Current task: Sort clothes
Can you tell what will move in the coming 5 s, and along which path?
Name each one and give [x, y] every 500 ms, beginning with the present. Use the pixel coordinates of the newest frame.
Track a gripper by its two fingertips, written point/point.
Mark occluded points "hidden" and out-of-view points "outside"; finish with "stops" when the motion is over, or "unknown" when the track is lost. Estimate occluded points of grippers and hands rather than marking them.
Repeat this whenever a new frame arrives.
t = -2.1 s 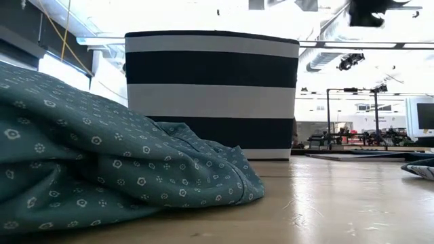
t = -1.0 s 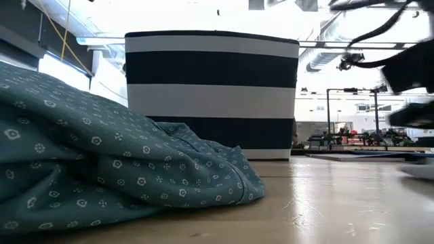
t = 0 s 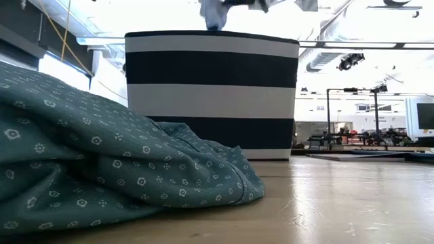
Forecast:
teal floral shirt: [95, 157] [95, 157] [95, 157] [95, 157] [95, 157] [103, 152] [148, 120] [229, 27] [252, 27] [244, 60] [244, 58]
robot's left gripper: outside outside outside outside [58, 68]/[52, 49] [107, 168]/[85, 167] [180, 43]/[179, 42] outside outside [205, 71]/[206, 70] [193, 32]/[198, 21]
robot's right gripper: [221, 20]/[221, 20] [220, 27]/[226, 33] outside outside/[239, 7] [251, 9]/[253, 25] [314, 12]/[306, 27] outside outside outside outside [215, 2]/[221, 15]

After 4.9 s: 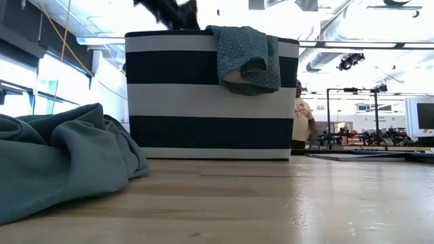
teal floral shirt: [243, 60] [246, 49] [248, 43] [251, 45] [253, 44] hidden hidden hidden hidden hidden hidden
robot's left gripper: [197, 50]/[203, 41] outside [154, 2]/outside [151, 7]/outside [149, 9]/outside [149, 9]/outside [147, 11]/[155, 0] [142, 14]/[150, 5] [132, 16]/[140, 4] [88, 20]/[95, 9] [23, 130]/[46, 126]
robot's right gripper: outside [224, 103]/[230, 108] [238, 121]/[244, 123] [244, 28]/[246, 38] [262, 28]/[259, 32] [235, 54]/[235, 54] [241, 82]/[244, 84] [235, 30]/[241, 36] outside outside outside

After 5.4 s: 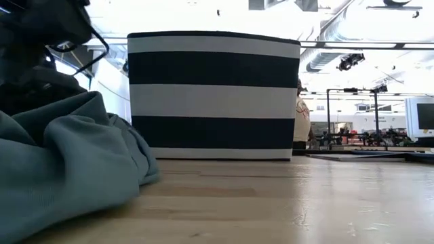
plain grey-green garment: [61, 163] [77, 136] [93, 123] [122, 125] [173, 132] [229, 139] [313, 136] [346, 125] [349, 125] [355, 127] [329, 114]
robot's left gripper: [8, 166]/[18, 164] [95, 45]/[96, 45] outside outside outside outside outside outside outside outside outside

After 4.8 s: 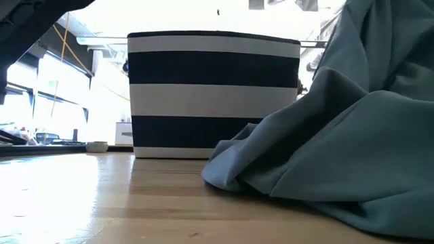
plain grey-green garment: [359, 129] [282, 91] [234, 70] [229, 74] [227, 76] [223, 83] [218, 94] [217, 94] [217, 94] [217, 95] [216, 98]
robot's left gripper: outside outside outside [196, 61]/[200, 57] [175, 12]/outside [175, 74]/[185, 66] [187, 49]/[194, 41] [163, 29]/[168, 19] [163, 56]/[168, 47] [181, 65]/[187, 56] [193, 64]/[201, 56]
robot's right gripper: outside outside outside [246, 74]/[251, 77] [259, 18]/[267, 28] [235, 42]/[241, 52] [241, 121]/[251, 126] [229, 53]/[237, 60] [228, 38]/[236, 47] stops

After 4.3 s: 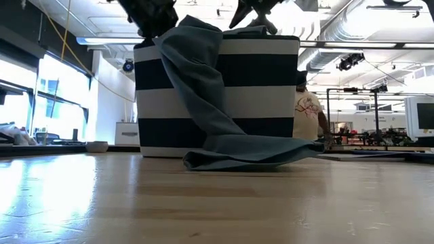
plain grey-green garment: [217, 94] [217, 97] [216, 99] [216, 102] [214, 105] [180, 91] [146, 77] [125, 71] [120, 77] [117, 82] [115, 85]
black and white striped fabric bin: [217, 98] [219, 98] [222, 98] [224, 98] [222, 98] [217, 90] [213, 83] [251, 64] [254, 64] stops
robot's left gripper: [170, 62]/[175, 53] [185, 72]/[193, 64] [201, 32]/[207, 22] outside outside outside outside outside outside stops
robot's right gripper: [229, 39]/[236, 47] [227, 38]/[235, 45] outside/[235, 14] [216, 34]/[223, 44] [189, 69]/[192, 72] [217, 9]/[217, 9] [207, 20]/[207, 20] [218, 49]/[218, 50] [216, 40]/[221, 57] [226, 29]/[233, 58] [233, 33]/[237, 58]

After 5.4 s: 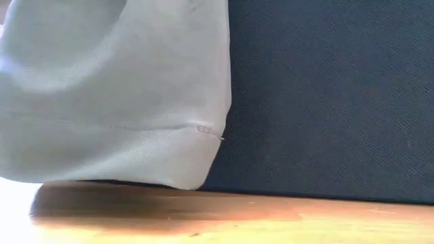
plain grey-green garment: [114, 88] [115, 88] [207, 98] [212, 100] [214, 102] [215, 101] [216, 101] [217, 100] [218, 100] [221, 98] [222, 97]
black and white striped fabric bin: [258, 64] [237, 81] [241, 80] [231, 85] [224, 89] [225, 89] [227, 88] [227, 88] [228, 88] [231, 84] [232, 83]
robot's left gripper: outside outside outside outside outside [166, 2]/outside [163, 7]/[166, 2] [162, 5]/outside [162, 6]/[165, 1] [159, 11]/[162, 6] [158, 11]/[162, 7]
robot's right gripper: [233, 45]/[233, 47] [233, 28]/[233, 29] [223, 44]/[223, 44] [225, 60]/[225, 63] outside [223, 86]/[227, 88] [239, 115]/[244, 117] [231, 38]/[234, 42] [223, 97]/[227, 99] [220, 91]/[224, 94] outside/[244, 9]

